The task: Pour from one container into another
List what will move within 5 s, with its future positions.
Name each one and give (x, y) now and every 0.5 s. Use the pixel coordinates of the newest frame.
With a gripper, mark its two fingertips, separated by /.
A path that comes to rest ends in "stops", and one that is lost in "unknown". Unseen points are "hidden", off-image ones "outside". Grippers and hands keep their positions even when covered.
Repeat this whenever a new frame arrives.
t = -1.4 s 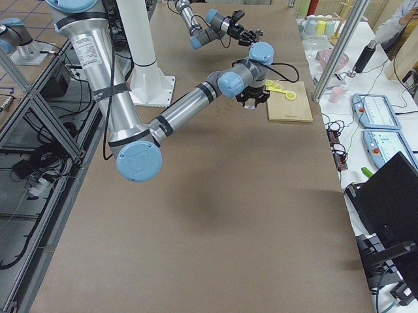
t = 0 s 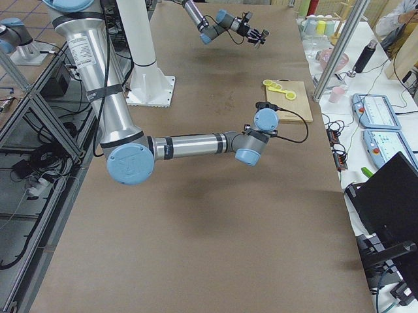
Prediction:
metal jigger: (262, 38) (262, 36) (262, 33) (262, 31) (261, 30) (261, 29) (259, 29) (258, 29) (255, 31) (252, 35) (249, 39)
robot's left gripper: (265, 40)/(264, 42) (267, 34)/(267, 36) (266, 33)/(266, 34) (267, 29)/(267, 31) (265, 29)/(265, 31) (264, 30)/(264, 31) (262, 29)/(263, 31) (260, 28)/(261, 30) (259, 27)/(260, 29) (254, 33)/(255, 34) (251, 38)/(252, 39)
robot's right gripper: (254, 132)/(264, 134) (253, 139)/(262, 141) (249, 138)/(259, 140) (245, 133)/(254, 136) (242, 134)/(251, 136) (239, 135)/(248, 138) (237, 137)/(246, 139) (237, 136)/(245, 139) (237, 136)/(246, 138) stops

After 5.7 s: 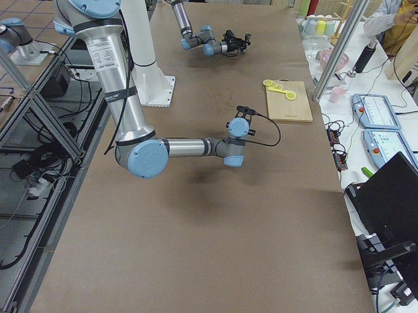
robot's left gripper: (249, 40)/(250, 42) (249, 40)/(250, 41) (249, 39)/(250, 41) (249, 40)/(250, 41) (248, 40)/(250, 42) (244, 38)/(250, 45) (244, 38)/(249, 44) (243, 36)/(248, 43) (240, 35)/(244, 41) (235, 31)/(238, 37) (233, 26)/(236, 32)
robot's right gripper: (235, 128)/(248, 132) (240, 128)/(253, 132) (243, 130)/(260, 136) (245, 129)/(260, 142) (245, 150)/(256, 166) (252, 170)/(257, 190) (234, 203)/(231, 226) (216, 221)/(210, 246) (216, 219)/(211, 244) (218, 216)/(215, 241) (218, 216)/(215, 241)

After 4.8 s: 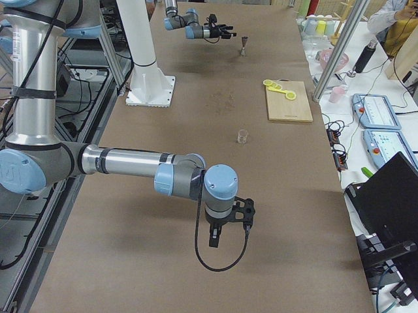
robot's left gripper: (233, 27)/(236, 33) (234, 25)/(236, 33) (237, 36)/(238, 45) (241, 41)/(240, 52) (247, 37)/(245, 47) (253, 27)/(251, 36) (251, 22)/(249, 29) (249, 8)/(247, 14) outside/(240, 1) outside outside

